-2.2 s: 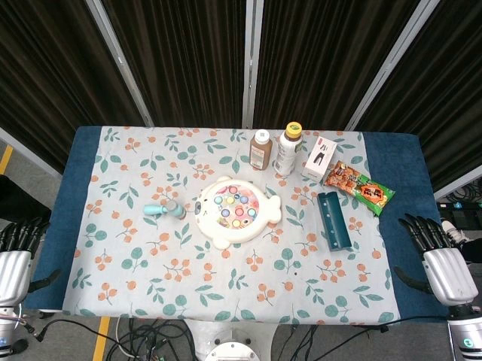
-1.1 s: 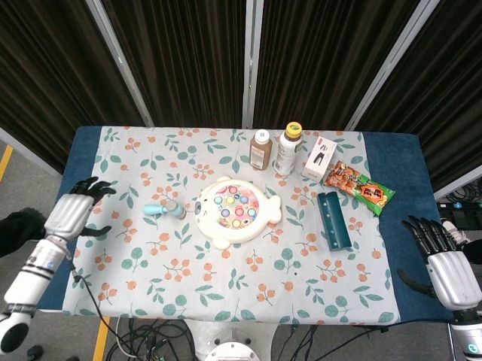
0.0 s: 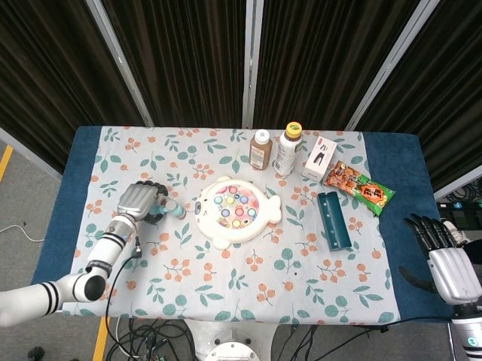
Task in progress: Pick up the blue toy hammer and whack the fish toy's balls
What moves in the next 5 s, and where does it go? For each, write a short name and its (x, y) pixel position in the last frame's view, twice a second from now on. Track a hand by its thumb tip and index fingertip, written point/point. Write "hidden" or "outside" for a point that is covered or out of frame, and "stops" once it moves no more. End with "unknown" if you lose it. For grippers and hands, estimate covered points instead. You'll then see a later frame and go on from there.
light blue toy hammer: (166, 210) (166, 210) (166, 210) (166, 210) (166, 210) (168, 206) (169, 202) (197, 202) (211, 205) (217, 206) (227, 205)
left robot hand: (161, 216)/(166, 196) (163, 216)/(169, 198) (165, 216)/(169, 199) (167, 215)/(170, 199) (169, 215)/(170, 199) (170, 211)/(171, 196) (172, 208)/(172, 193) (199, 208)/(202, 193) (211, 209)/(219, 194) (216, 210)/(225, 195) (226, 210)/(235, 194)
right robot hand: (400, 267)/(404, 219) (399, 267)/(404, 219) (399, 266)/(404, 219) (399, 266)/(404, 219) (400, 267)/(404, 219) (400, 268)/(405, 220) (401, 269)/(405, 220) (404, 271)/(410, 222) (405, 271)/(412, 222) (408, 272)/(416, 223) (410, 272)/(418, 223)

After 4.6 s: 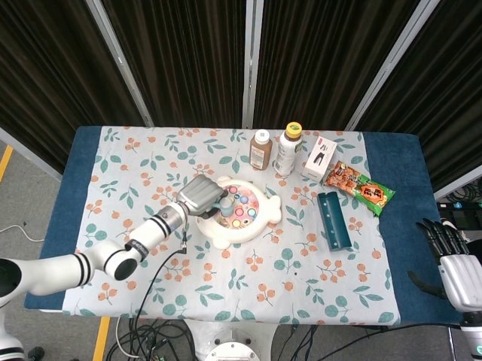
light blue toy hammer: (218, 206) (229, 205) (233, 203) (238, 205) (233, 206) (228, 202) (207, 199) (174, 202) (172, 211) stops
left robot hand: (217, 210)/(226, 195) (228, 211)/(237, 194) (232, 208)/(242, 192) (238, 210)/(247, 194) (233, 211)/(243, 195) (228, 207)/(238, 191) (208, 204)/(216, 188) (177, 207)/(180, 191) (174, 216)/(178, 201) (175, 220)/(180, 203) (176, 222)/(183, 200)

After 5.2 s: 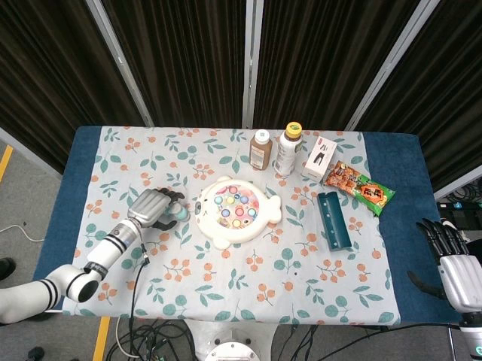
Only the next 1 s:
left robot hand: (176, 222)/(184, 197) (122, 230)/(122, 199) (68, 239)/(60, 201)
right robot hand: (408, 272)/(416, 223) (404, 269)/(411, 220) (401, 266)/(405, 217)

